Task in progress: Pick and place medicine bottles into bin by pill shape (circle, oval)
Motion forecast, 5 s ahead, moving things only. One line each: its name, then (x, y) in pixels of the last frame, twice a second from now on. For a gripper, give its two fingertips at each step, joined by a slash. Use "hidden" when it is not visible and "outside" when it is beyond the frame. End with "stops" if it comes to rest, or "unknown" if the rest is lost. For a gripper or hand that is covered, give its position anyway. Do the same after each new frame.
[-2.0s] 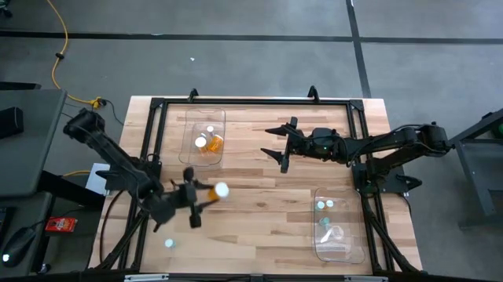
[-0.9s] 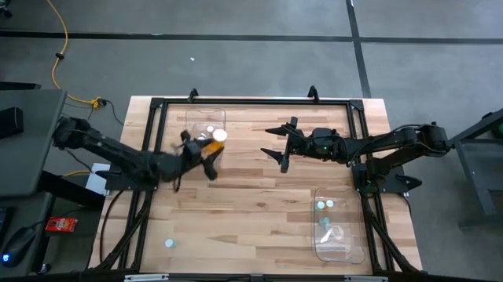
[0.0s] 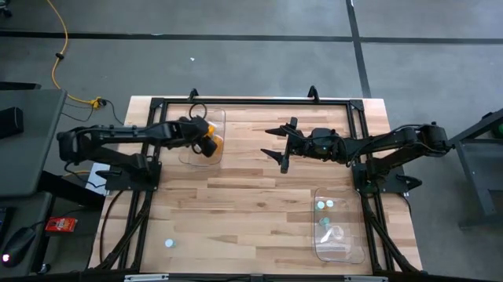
robot's left gripper: (204, 133)/(209, 138) (202, 131)/(209, 139) (210, 129)/(217, 139) (209, 139)/(211, 150) (205, 139)/(206, 151) (205, 146)/(204, 158) (214, 192)/(211, 206) (188, 228)/(185, 241) (172, 239)/(169, 253) (171, 237)/(168, 250) (171, 239)/(169, 247)

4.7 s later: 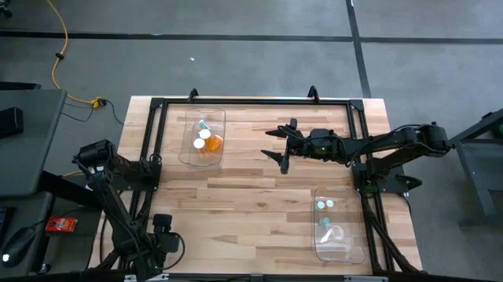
small teal bottle with white cap: hidden hidden (205, 210) (230, 183) (249, 159) (248, 158) (248, 158) (251, 159) (253, 161) stops
robot's left gripper: (171, 238)/(168, 250) (172, 240)/(171, 245) (204, 208)/(203, 214) (239, 194)/(238, 200) (244, 155)/(244, 161) (244, 154)/(244, 160) (244, 155)/(244, 161) (244, 156)/(243, 162) (251, 160)/(251, 167) stops
robot's right gripper: (261, 150)/(265, 134) (261, 150)/(265, 134) (261, 150)/(265, 134) (261, 151)/(265, 135) (263, 169)/(264, 151) (257, 171)/(258, 153) (253, 171)/(255, 153) (253, 166)/(255, 155) stops

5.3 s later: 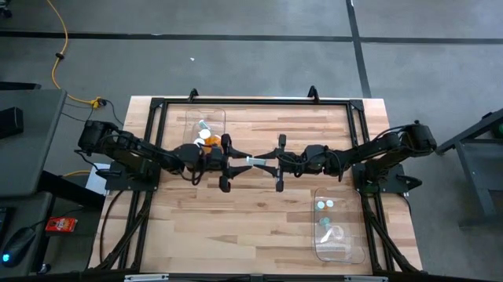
small teal bottle with white cap: (256, 161) (263, 159) (270, 157) (286, 179) (309, 217) hidden hidden hidden hidden (335, 208) (335, 208)
robot's left gripper: (252, 157)/(252, 167) (243, 151)/(244, 165) (225, 149)/(225, 165) stops
robot's right gripper: (254, 164)/(254, 158) (263, 160)/(264, 154) (270, 162)/(271, 156) (270, 168)/(270, 162) (308, 218)/(308, 213) (339, 218)/(342, 214) (339, 217)/(343, 213) (339, 212)/(346, 201) (318, 183)/(326, 171) (293, 170)/(297, 158) (285, 157)/(286, 144)

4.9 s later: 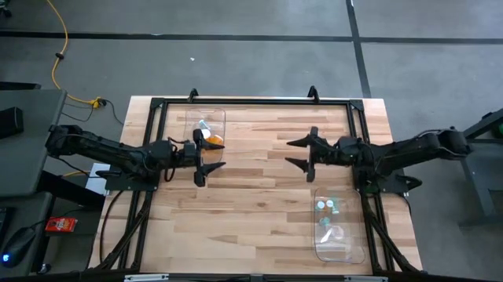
robot's left gripper: (225, 148)/(226, 163) (208, 149)/(209, 155) (196, 149)/(196, 150) stops
robot's right gripper: (285, 158)/(286, 144) (285, 158)/(286, 145) (285, 158)/(286, 145) (285, 158)/(286, 145) (293, 148)/(295, 140) (307, 153)/(307, 152) (315, 161)/(315, 161) stops

